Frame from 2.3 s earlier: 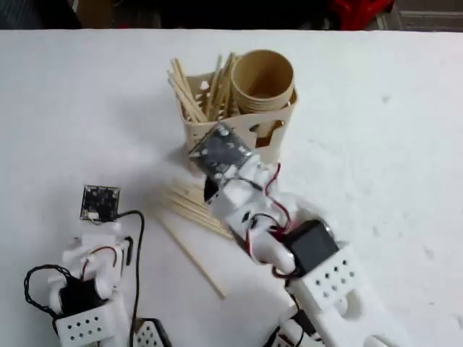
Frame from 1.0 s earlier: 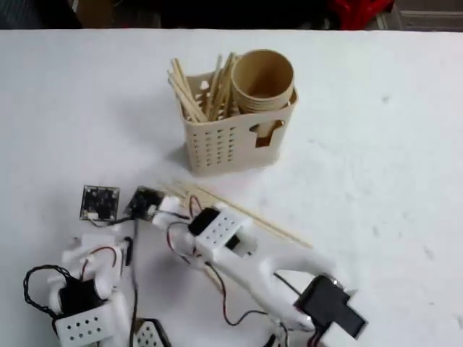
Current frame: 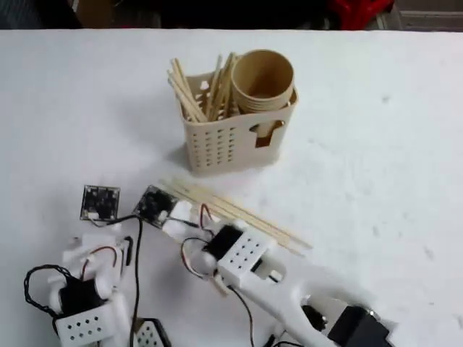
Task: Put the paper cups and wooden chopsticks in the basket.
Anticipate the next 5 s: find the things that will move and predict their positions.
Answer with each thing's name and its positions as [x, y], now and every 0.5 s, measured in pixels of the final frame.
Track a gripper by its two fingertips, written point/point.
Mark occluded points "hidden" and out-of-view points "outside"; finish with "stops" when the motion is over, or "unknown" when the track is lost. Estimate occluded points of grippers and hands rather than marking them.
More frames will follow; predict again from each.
wooden chopstick: [190, 254] [193, 247] [197, 226] [176, 130] [154, 52] [173, 48] [199, 94] [202, 105] stops
wooden chopstick: [220, 213] [220, 213] [220, 213] [220, 213] [220, 213] [220, 213] [220, 213] [220, 213] [220, 213] [205, 191] [180, 156]
wooden chopstick: [252, 215] [251, 215] [250, 215] [247, 213] [246, 213] [246, 213] [246, 213] [245, 211] [245, 209] [244, 207] [242, 206]
right gripper: [198, 263]/[208, 251] [197, 256]/[201, 252] [203, 234]/[207, 230] [185, 149]/[191, 145] [162, 69]/[170, 63] [181, 63]/[188, 58] [197, 92]/[214, 82] [205, 142]/[220, 130] [211, 195]/[220, 184] [202, 199]/[209, 189] [183, 168]/[189, 161]

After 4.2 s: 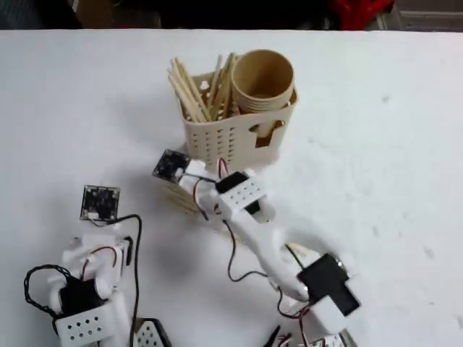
wooden chopstick: [220, 213] [195, 177] [170, 142] [166, 68] [174, 38] [199, 116] [198, 121] stops
right gripper: [213, 217]/[221, 206] [194, 186]/[201, 178] [175, 156]/[181, 150] [168, 78]/[174, 73] [171, 42]/[179, 38] [187, 70]/[210, 56] [197, 155]/[215, 143] [204, 222]/[215, 209] [213, 224]/[220, 213] [215, 215]/[219, 210] [211, 208]/[216, 203]

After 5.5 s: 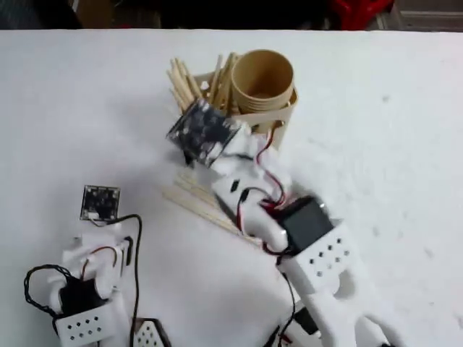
wooden chopstick: [184, 141] [189, 76] [195, 57] [204, 107] [199, 108] stops
wooden chopstick: [218, 218] [218, 218] [218, 218] [218, 218] [218, 218] [218, 218] [218, 218] [218, 218] [218, 218] [218, 216] [212, 190]
wooden chopstick: [242, 205] [242, 205] [242, 205] [242, 205] [242, 205] [242, 205] [242, 205] [242, 205] [242, 198] stops
right gripper: [185, 145]/[191, 141] [187, 80]/[194, 77] [191, 46]/[202, 41] [200, 59]/[220, 48] [192, 184]/[206, 172] [197, 198]/[210, 186] [203, 213]/[213, 200] [213, 226]/[221, 213] [213, 219]/[220, 208] [213, 216]/[217, 211] [208, 192]/[213, 187]

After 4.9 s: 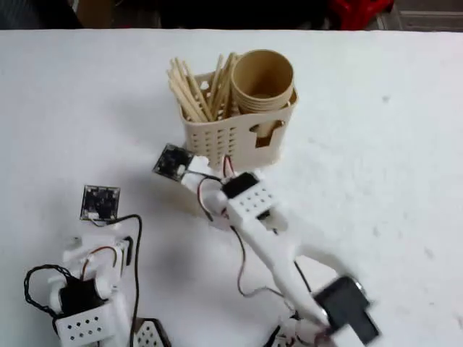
wooden chopstick: [217, 205] [192, 131] [158, 43] [184, 72] [210, 101] [208, 106] stops
wooden chopstick: [221, 225] [221, 225] [221, 225] [221, 225] [221, 225] [221, 225] [221, 225] [221, 225] [219, 222] [218, 218] [208, 195]
right gripper: [211, 205]/[216, 200] [194, 140]/[200, 135] [156, 47]/[163, 41] [179, 69]/[192, 60] [203, 90]/[221, 79] [218, 108]/[237, 95] [216, 187]/[230, 177] [205, 222]/[214, 210] [206, 219]/[213, 212] [207, 215]/[212, 209] [198, 191]/[203, 187]

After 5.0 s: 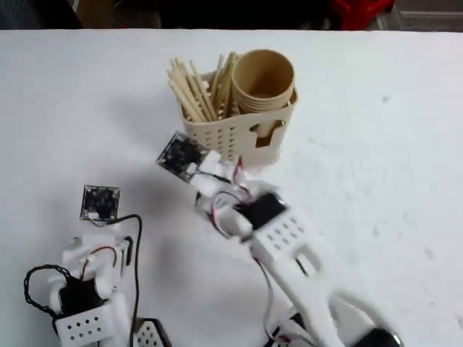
wooden chopstick: [208, 195] [179, 56] [184, 33] [198, 116] [202, 129] stops
wooden chopstick: [237, 203] [237, 203] [237, 203] [237, 203] [237, 203] [237, 203] [237, 203] [234, 214] [232, 220] stops
wooden chopstick: [242, 195] [242, 195] [242, 195] [242, 195] [242, 195] [242, 195] [242, 195] [242, 197] [242, 199] [242, 203] [241, 208]
right gripper: [198, 191]/[203, 187] [171, 53]/[180, 48] [173, 22]/[181, 19] [176, 17]/[199, 7] [204, 85]/[225, 74] [217, 140]/[233, 129] [230, 196]/[241, 184] [227, 218]/[236, 205] [231, 209]/[241, 196] [243, 195]/[253, 184] [241, 204]/[251, 193]

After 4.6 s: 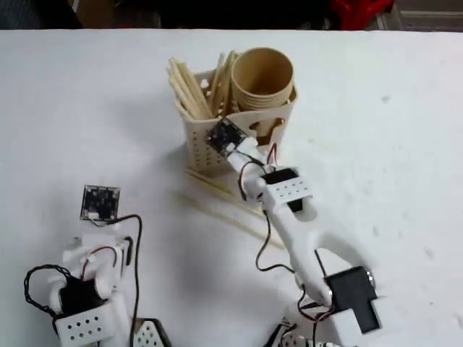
wooden chopstick: [231, 220] [231, 220] [231, 220] [231, 220] [231, 219] [231, 219] [230, 218] [229, 218] [228, 218] [225, 216] [206, 188]
wooden chopstick: [242, 204] [241, 209] [239, 215] [238, 219] [237, 219] [235, 219] [234, 220] [229, 227] [226, 228] [222, 229] [221, 229]
right gripper: [245, 192]/[255, 181] [241, 207]/[250, 196] [236, 222]/[245, 210] [232, 228]/[241, 216] [229, 221]/[238, 209] [222, 217]/[230, 206] [217, 216]/[224, 207] [213, 213]/[220, 204] [213, 215]/[221, 205] [214, 214]/[219, 208] [202, 188]/[207, 184]

